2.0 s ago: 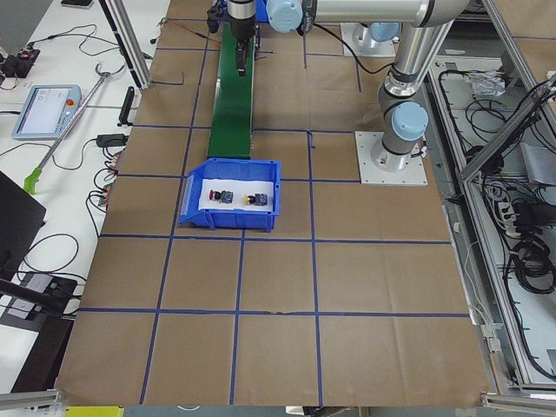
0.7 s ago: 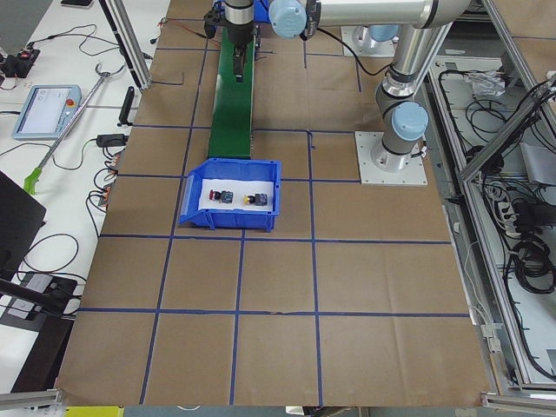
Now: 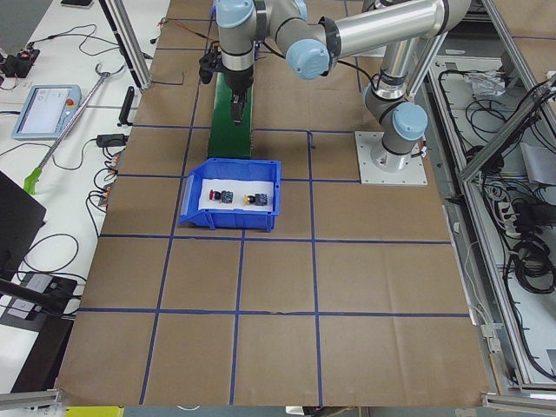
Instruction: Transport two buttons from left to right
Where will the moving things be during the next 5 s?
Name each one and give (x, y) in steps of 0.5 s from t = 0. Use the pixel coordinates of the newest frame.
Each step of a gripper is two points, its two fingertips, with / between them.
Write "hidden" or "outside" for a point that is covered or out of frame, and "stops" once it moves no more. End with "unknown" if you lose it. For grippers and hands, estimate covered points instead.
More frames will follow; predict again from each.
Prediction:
yellow push button: (256, 200) (256, 200) (256, 200) (256, 200) (256, 200) (256, 200) (256, 200) (255, 198) (250, 188) (239, 168) (228, 140)
robot's left gripper: (240, 127)/(244, 106) (251, 172)/(255, 147) (254, 187)/(257, 164) (252, 197)/(256, 174) (251, 204)/(255, 182) (253, 210)/(256, 188) (252, 210)/(255, 190) (250, 204)/(252, 195) (247, 195)/(248, 186) (237, 182)/(238, 172) (225, 147)/(227, 138)

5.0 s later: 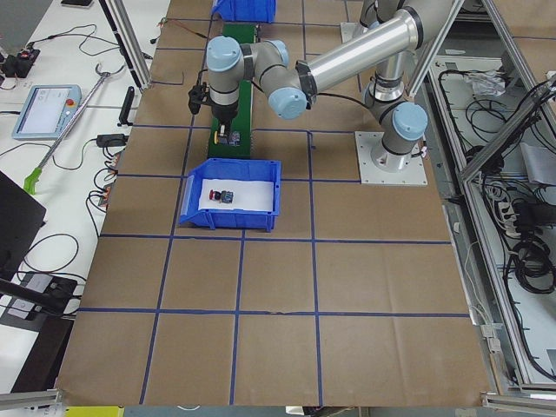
yellow push button: (228, 138) (225, 128) (224, 121) (229, 123) (234, 124) (234, 120) (234, 116) (235, 112) hidden hidden hidden
robot's left gripper: (225, 146)/(227, 137) (224, 122)/(225, 114) (223, 128)/(224, 120) (231, 131)/(232, 123) (227, 131)/(230, 115) (217, 116)/(220, 99) (212, 110)/(217, 91) (210, 147)/(215, 126) (212, 179)/(217, 156) (211, 192)/(216, 169) (215, 202)/(219, 181)

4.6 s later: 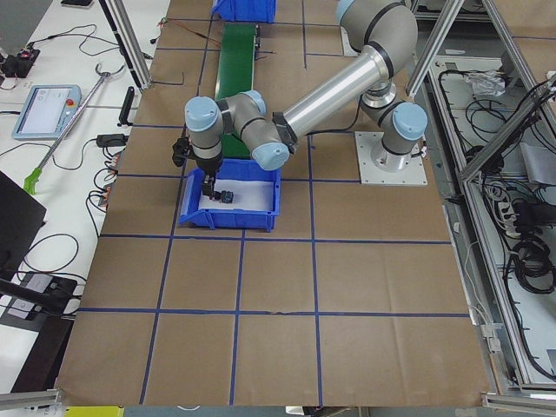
yellow push button: hidden hidden (236, 95) (237, 91) (237, 87) (237, 84) (238, 80) (238, 76) hidden hidden hidden
red push button: (222, 196) (222, 196) (221, 196) (218, 193) (215, 190) (214, 179) (215, 157) (215, 135) (217, 126) (221, 128) (224, 130)
robot's left gripper: (212, 194)/(216, 172) (216, 203)/(220, 182) (222, 206)/(225, 185) (222, 206)/(225, 189) (218, 200)/(220, 191) (217, 187)/(219, 177) (222, 171)/(223, 161) (219, 146)/(219, 136) (221, 120)/(220, 111) (225, 126)/(224, 118) (229, 135)/(228, 127)

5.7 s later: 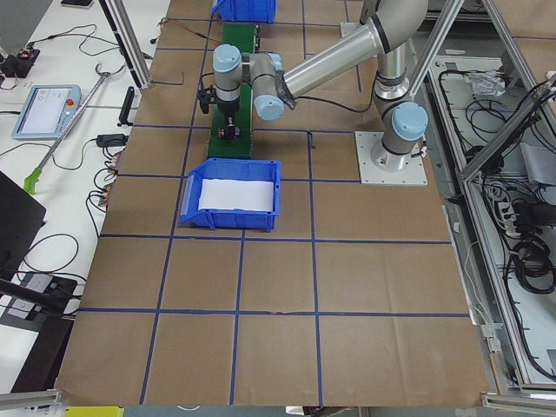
yellow push button: hidden hidden hidden (240, 51) (240, 50) (240, 47) (240, 44) (240, 41) (241, 38) hidden hidden
red push button: (229, 133) (229, 129) (230, 126) (230, 122) (230, 118) (231, 114) (231, 110) (232, 106) (232, 103) (232, 100) (232, 97)
robot's left gripper: (231, 137)/(229, 124) (223, 124)/(221, 105) (226, 90)/(228, 71) (241, 75)/(244, 57) (247, 74)/(249, 57) (254, 75)/(255, 57) stops
robot's right gripper: outside outside outside (259, 1)/outside (243, 14)/(246, 3) (235, 28)/(239, 17) (237, 36)/(240, 25) (238, 42)/(242, 31) (240, 44)/(242, 36) (237, 28)/(239, 24) outside

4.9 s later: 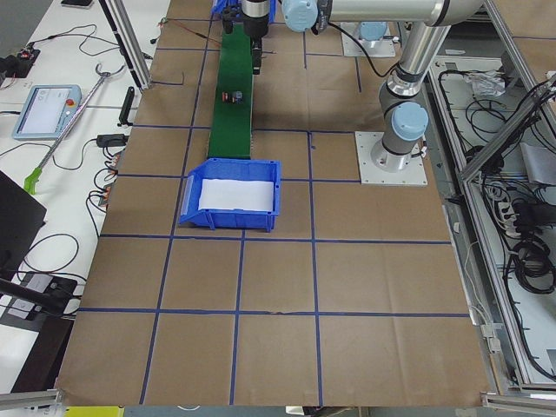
red push button: (232, 97) (232, 94) (233, 91) (233, 88) (233, 85) (233, 82) (234, 79) (234, 76) (234, 72) (235, 69) (235, 66)
robot's right gripper: outside outside outside outside (259, 2)/outside (261, 5)/(262, 1) (260, 5)/outside outside outside outside outside

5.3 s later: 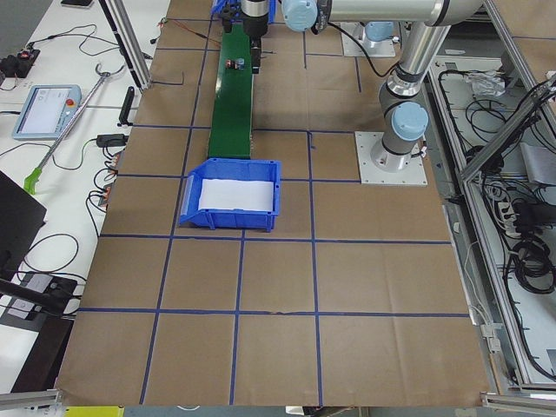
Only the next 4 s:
red push button: (235, 64) (235, 61) (235, 58) (235, 54) (236, 51) (236, 48) (236, 45) (236, 42) (235, 37)
robot's right gripper: outside outside outside (241, 4)/outside (233, 22)/(237, 10) (233, 34)/(238, 23) (236, 39)/(241, 28) (240, 45)/(245, 34) (239, 45)/(243, 37)

